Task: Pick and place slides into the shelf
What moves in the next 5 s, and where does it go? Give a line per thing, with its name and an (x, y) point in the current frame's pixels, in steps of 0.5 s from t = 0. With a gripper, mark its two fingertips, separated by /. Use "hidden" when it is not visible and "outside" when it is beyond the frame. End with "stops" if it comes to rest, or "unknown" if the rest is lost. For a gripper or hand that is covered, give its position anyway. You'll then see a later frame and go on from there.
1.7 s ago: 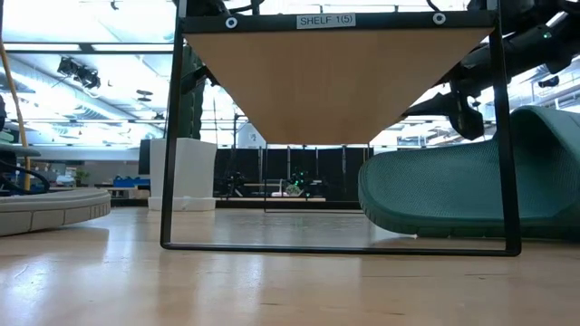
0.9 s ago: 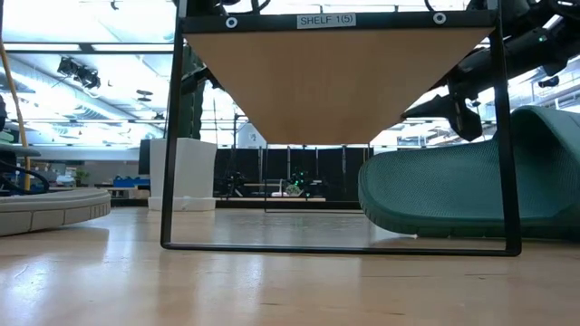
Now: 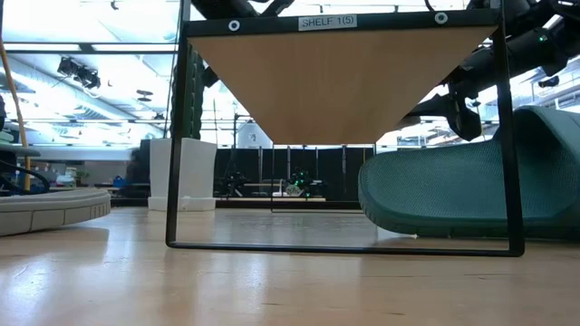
robot's left gripper: (284, 83)/(294, 74) (291, 87)/(300, 77) (313, 105)/(321, 97) (308, 107)/(313, 102) (302, 110)/(307, 106) (295, 116)/(302, 110) (298, 112)/(306, 106) (280, 63)/(291, 50) (210, 45)/(223, 32) (127, 41)/(144, 23) (23, 59)/(22, 37)
robot's right gripper: (392, 94)/(397, 109) (392, 94)/(397, 109) (392, 93)/(397, 108) (393, 92)/(397, 108) (393, 91)/(398, 107) (394, 88)/(398, 105) (395, 87)/(398, 103) (398, 38)/(399, 58) (473, 20)/(472, 44) (506, 25)/(507, 49) (526, 29)/(527, 55)

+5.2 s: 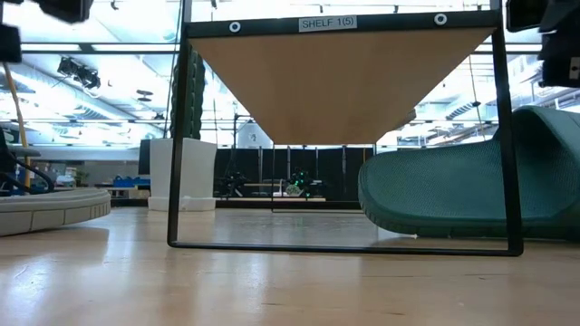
beige slide sandal: (45, 211) (45, 211) (45, 211) (45, 211) (45, 211) (45, 211) (43, 210) (36, 207) (30, 172) (53, 95) (96, 2)
robot's left gripper: outside (31, 140)/(20, 128) (88, 148)/(74, 136) (119, 154)/(95, 136) (123, 176)/(97, 160) (113, 201)/(85, 185) (96, 208)/(69, 186) (89, 204)/(82, 199) (39, 175)/(38, 174) (94, 83)/(93, 81) outside
robot's right gripper: (546, 19)/(544, 48) outside outside outside outside outside outside outside outside outside outside

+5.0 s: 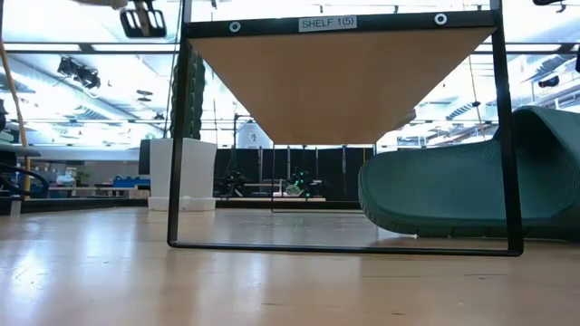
beige slide sandal: (96, 2) hidden hidden hidden (359, 15) (362, 43) (359, 65) (364, 80) hidden hidden hidden
robot's left gripper: outside outside outside outside (266, 15)/(266, 14) (275, 37)/(275, 36) (278, 64)/(278, 64) (280, 80)/(281, 79) (265, 63)/(266, 62) (261, 65)/(262, 64) (261, 70)/(262, 69)
robot's right gripper: outside outside outside outside/(573, 35) outside/(570, 35) outside/(570, 33) outside/(564, 32) outside/(565, 32) outside/(565, 34) outside/(568, 33) outside/(571, 33)

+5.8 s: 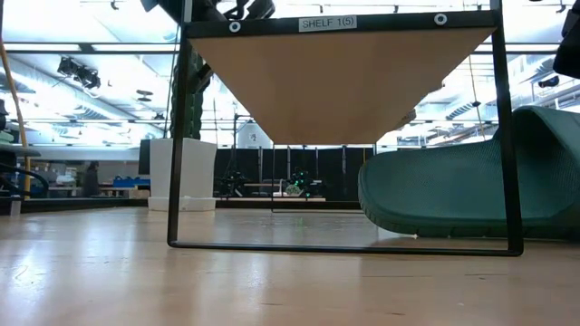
beige slide sandal: (349, 78) (345, 82) (342, 86) (339, 89) stops
robot's left gripper: (267, 87)/(267, 86) (257, 88)/(258, 87) (256, 89)/(258, 87) (255, 90)/(257, 89) (255, 93)/(258, 90) (256, 93)/(259, 89) (254, 94)/(263, 85) (253, 96)/(266, 83) (254, 95)/(268, 80) (239, 91)/(252, 78) (284, 3)/outside

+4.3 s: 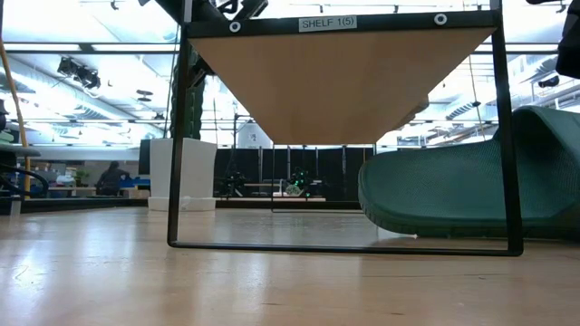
dark green slide sandal: (489, 181) (489, 181) (489, 181) (489, 181) (489, 181) (489, 181) (489, 181) (489, 181) (486, 180) (498, 151) (513, 116)
robot's left gripper: (254, 88)/(267, 74) (264, 44)/(273, 28) outside outside outside outside outside outside outside outside outside
robot's right gripper: outside/(567, 34) outside/(565, 35) outside/(568, 33) (521, 36)/(523, 63) (569, 67)/(570, 89) outside outside outside outside outside outside

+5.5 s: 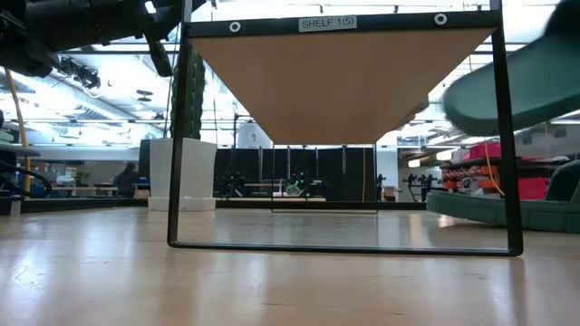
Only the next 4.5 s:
dark green slide sandal: (529, 80) (507, 20) (453, 7) hidden hidden hidden hidden hidden hidden hidden

